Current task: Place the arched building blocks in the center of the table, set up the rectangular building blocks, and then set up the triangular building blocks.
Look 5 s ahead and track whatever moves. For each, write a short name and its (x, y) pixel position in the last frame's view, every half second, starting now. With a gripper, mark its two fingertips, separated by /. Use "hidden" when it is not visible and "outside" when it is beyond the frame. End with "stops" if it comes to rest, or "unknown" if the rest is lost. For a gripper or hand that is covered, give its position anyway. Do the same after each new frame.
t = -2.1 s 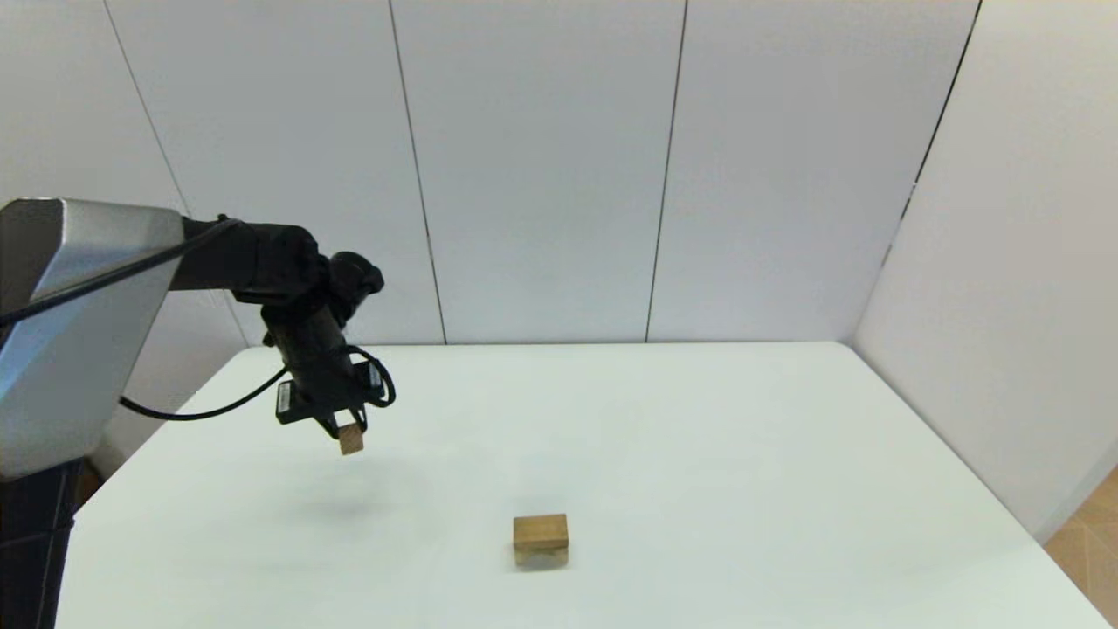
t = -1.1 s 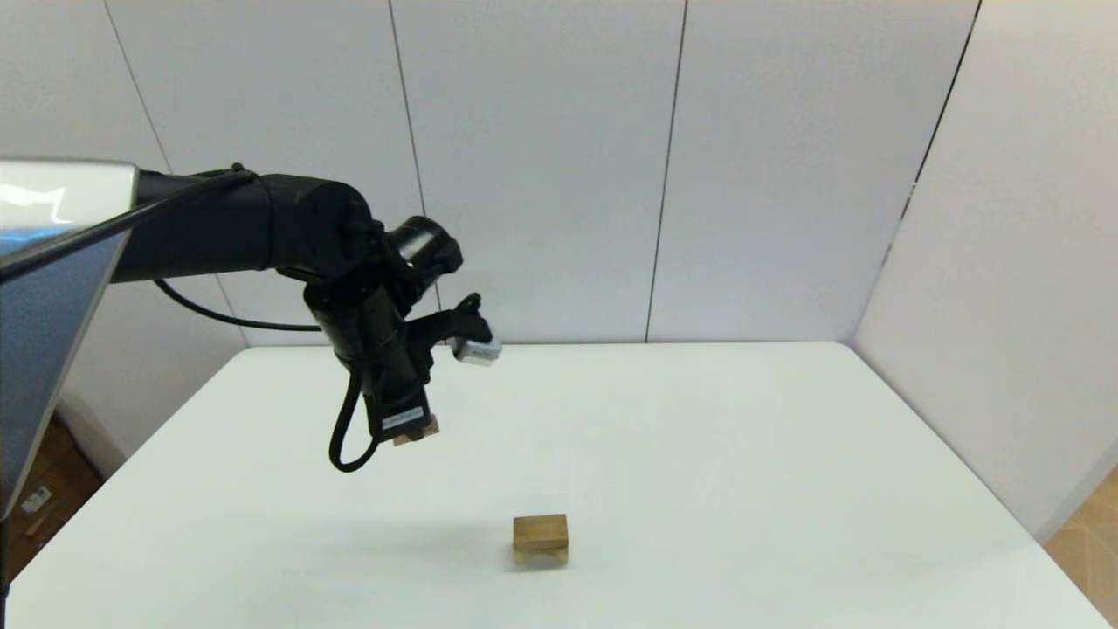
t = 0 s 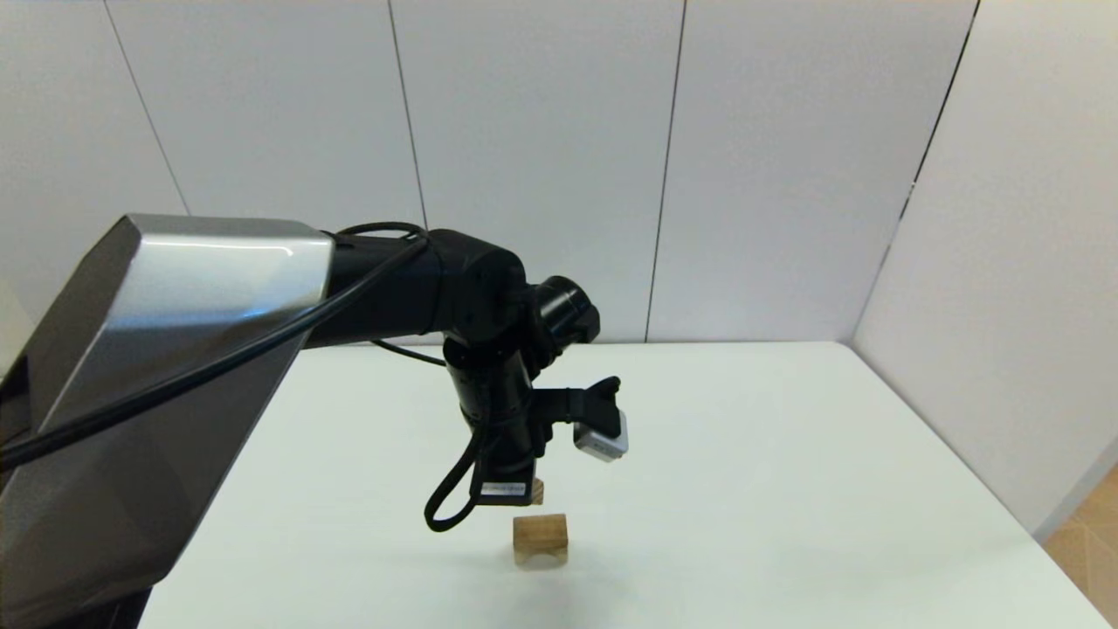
triangular wooden block: (519, 491) (530, 507) (532, 516) (537, 520) stops
robot's left gripper: (520, 476)/(519, 495) (532, 496)/(531, 514) (532, 507)/(530, 524) (534, 511)/(533, 528) (540, 517)/(539, 534) (540, 515)/(540, 532) (539, 513)/(539, 530) (539, 513)/(539, 530) (538, 509)/(539, 534) (539, 484)/(541, 544) (508, 388)/(538, 449)

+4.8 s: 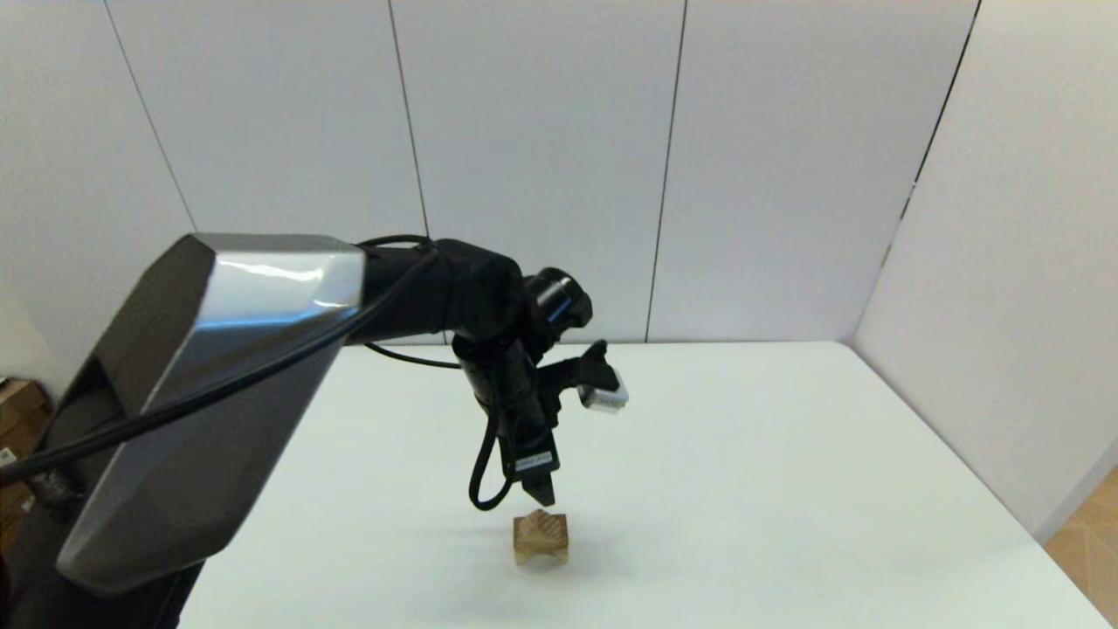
robot's left gripper: (533, 432)/(547, 497) (454, 329)/(510, 378) (293, 278)/(377, 314) (26, 300)/(155, 329) outside outside outside outside outside outside outside

